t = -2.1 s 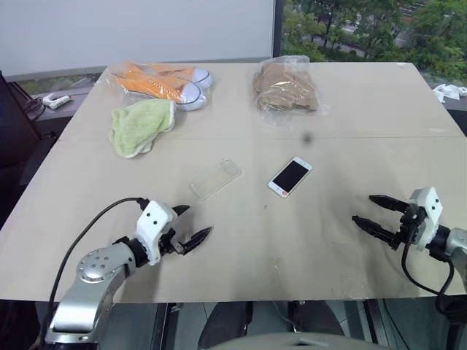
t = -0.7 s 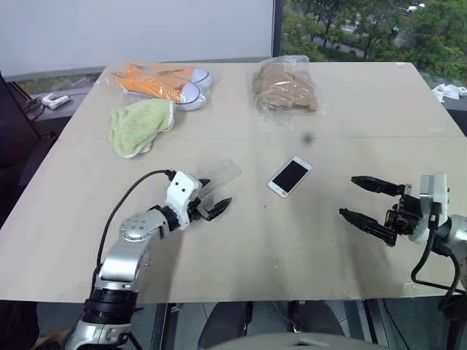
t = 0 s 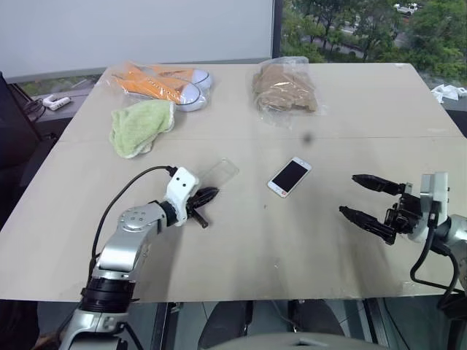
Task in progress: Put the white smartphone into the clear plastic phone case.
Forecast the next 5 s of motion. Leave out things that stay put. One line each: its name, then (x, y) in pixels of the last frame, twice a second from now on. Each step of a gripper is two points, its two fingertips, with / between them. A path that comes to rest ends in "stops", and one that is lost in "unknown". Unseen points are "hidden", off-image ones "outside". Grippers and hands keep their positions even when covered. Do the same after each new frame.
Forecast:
clear plastic phone case: (215, 178) (250, 199) (270, 216) (265, 220) (262, 220) (264, 220) (264, 220) (261, 220) (255, 220) stops
white smartphone: (290, 176) (290, 176) (290, 176) (289, 176) (285, 176) (287, 176) (289, 180) (288, 184) (280, 182) (273, 180) (271, 179)
left gripper: (217, 188)/(220, 190) (256, 217)/(257, 220) (263, 224)/(265, 234) (249, 206)/(253, 241) (200, 188)/(211, 218) (192, 189)/(207, 218) (195, 191)/(207, 222) (197, 192)/(208, 223) stops
right gripper: (352, 177)/(339, 208) (354, 196)/(343, 228) (351, 211)/(344, 249) (348, 195)/(339, 230) (324, 164)/(316, 193) (287, 149)/(281, 170) (298, 162)/(302, 180) (306, 173)/(304, 199) (300, 172)/(296, 193) (296, 172)/(295, 180) (286, 152)/(286, 177)

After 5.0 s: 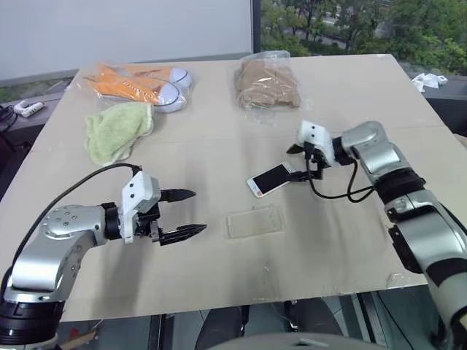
white smartphone: (271, 179) (274, 179) (276, 178) (274, 179) (279, 188) (288, 208) (286, 215) (281, 219) (278, 222) stops
left gripper: (196, 194)/(207, 226) (196, 194)/(207, 226) (195, 194)/(207, 226) (196, 192)/(207, 225) (199, 194)/(210, 226) (206, 190)/(217, 222) (221, 188)/(232, 220) (241, 188)/(250, 221) (249, 191)/(259, 222) (256, 197)/(262, 218) (260, 210)/(263, 219)
right gripper: (286, 152)/(286, 177) (272, 162)/(274, 186) (283, 164)/(286, 188) (283, 167)/(284, 189) (288, 176)/(290, 199) (297, 193)/(301, 220) (296, 200)/(301, 227) (293, 203)/(299, 230) (291, 206)/(296, 233) (289, 208)/(293, 235) (288, 209)/(292, 236)

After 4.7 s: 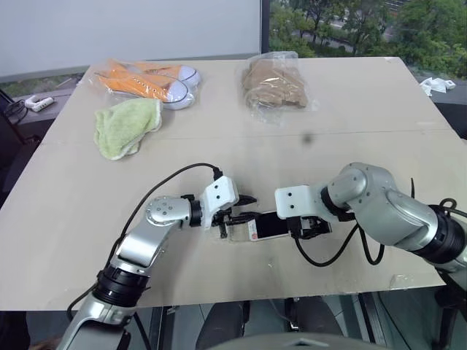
clear plastic phone case: (258, 225) (258, 225) (258, 225) (258, 225) (258, 225) (258, 225) (258, 225) (258, 225) (259, 225) (268, 222) (278, 219)
left gripper: (258, 201)/(261, 214) (262, 216)/(264, 222) (263, 223)/(264, 226) (261, 226)/(261, 230) (257, 231)/(258, 234) (257, 231)/(258, 235) (255, 230)/(256, 234) (237, 228)/(238, 232) (220, 226)/(220, 229) (233, 222)/(234, 224) (248, 217)/(249, 220)
right gripper: (288, 209)/(292, 236) (288, 209)/(291, 236) (288, 208)/(290, 235) (286, 208)/(288, 235) (284, 208)/(286, 235) (295, 195)/(295, 225) (314, 193)/(312, 213) (310, 203)/(310, 215) (306, 214)/(307, 218) stops

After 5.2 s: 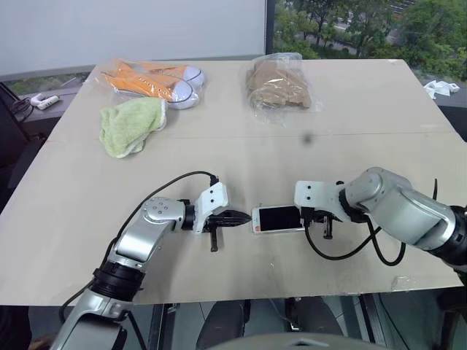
left gripper: (251, 217)/(252, 219) (249, 217)/(250, 219) (242, 215)/(243, 218) (263, 209)/(264, 212) (261, 211)/(262, 214) (262, 217)/(262, 220) (263, 222)/(263, 225) (261, 223)/(261, 226) stops
right gripper: (306, 214)/(306, 217) (302, 214)/(303, 217) (306, 212)/(306, 215) (298, 178)/(297, 182) (296, 184)/(295, 187) (291, 197)/(290, 200) (289, 206)/(288, 209) (296, 209)/(296, 212) (298, 211)/(297, 214) (300, 213)/(299, 216) (300, 217)/(299, 220)

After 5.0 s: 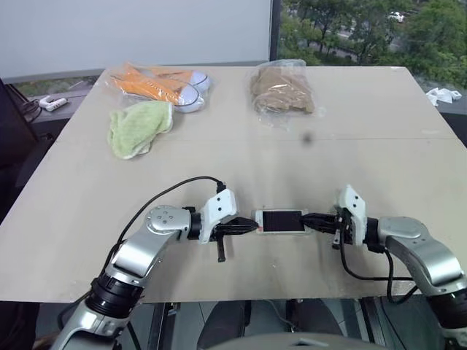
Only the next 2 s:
left gripper: (258, 224)/(259, 227) (260, 223)/(260, 226) (259, 220)/(259, 223) (244, 204)/(248, 212) (194, 196)/(208, 223)
right gripper: (300, 217)/(299, 220) (300, 225)/(299, 228) (303, 223)/(302, 227) (320, 209)/(315, 220) (362, 210)/(350, 236)

